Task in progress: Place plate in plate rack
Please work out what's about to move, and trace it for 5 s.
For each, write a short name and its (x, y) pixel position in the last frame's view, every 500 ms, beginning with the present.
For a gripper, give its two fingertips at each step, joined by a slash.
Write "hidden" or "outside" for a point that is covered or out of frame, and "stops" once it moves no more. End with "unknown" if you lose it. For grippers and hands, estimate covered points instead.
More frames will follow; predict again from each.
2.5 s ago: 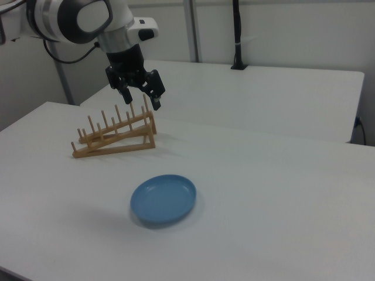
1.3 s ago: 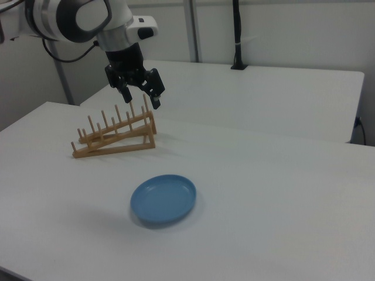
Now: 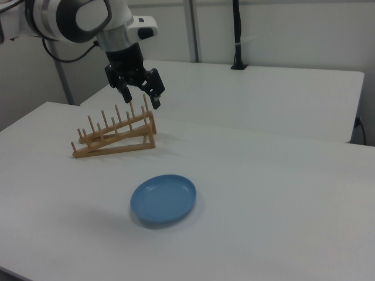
blue plate: (163, 199) (163, 199) (163, 199) (163, 199) (163, 199) (164, 199) (164, 200) (165, 200) (166, 185) (168, 166) (171, 146)
gripper: (156, 107)/(130, 102) (157, 107)/(130, 102) (173, 119)/(142, 117) (189, 159)/(157, 153) (201, 193)/(171, 186) (204, 209)/(179, 197) (202, 218)/(179, 205) (196, 219)/(182, 211) (192, 213)/(189, 212) (194, 206)/(193, 205) (198, 167)/(197, 167)

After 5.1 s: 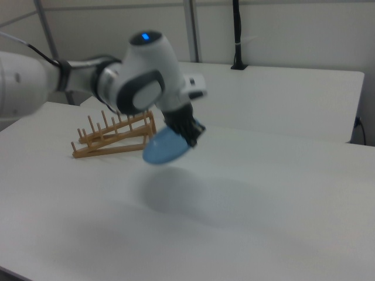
blue plate: (171, 142) (160, 118) (150, 94) (139, 70) (139, 73) (141, 78) (141, 80) (140, 81) (140, 82) (141, 83) (141, 86)
gripper: (194, 150)/(193, 150) (173, 90)/(172, 90) (154, 71)/(153, 71) (146, 73)/(145, 72) (144, 77)/(143, 77) (145, 80)/(144, 80) (143, 81)/(142, 80) (143, 82)/(142, 82) stops

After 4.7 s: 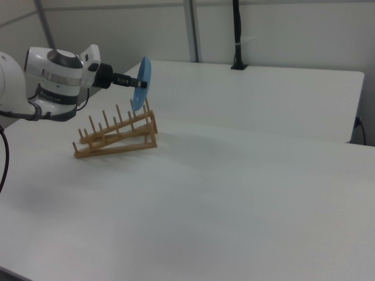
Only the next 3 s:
blue plate: (142, 84) (140, 87) (139, 91) (139, 96) (138, 101) stops
gripper: (145, 85)/(145, 84) (144, 87)/(143, 87) (141, 91)/(141, 91) (143, 94)/(135, 93) (137, 81)/(126, 74) (128, 82)/(119, 73) (121, 94)/(109, 85)

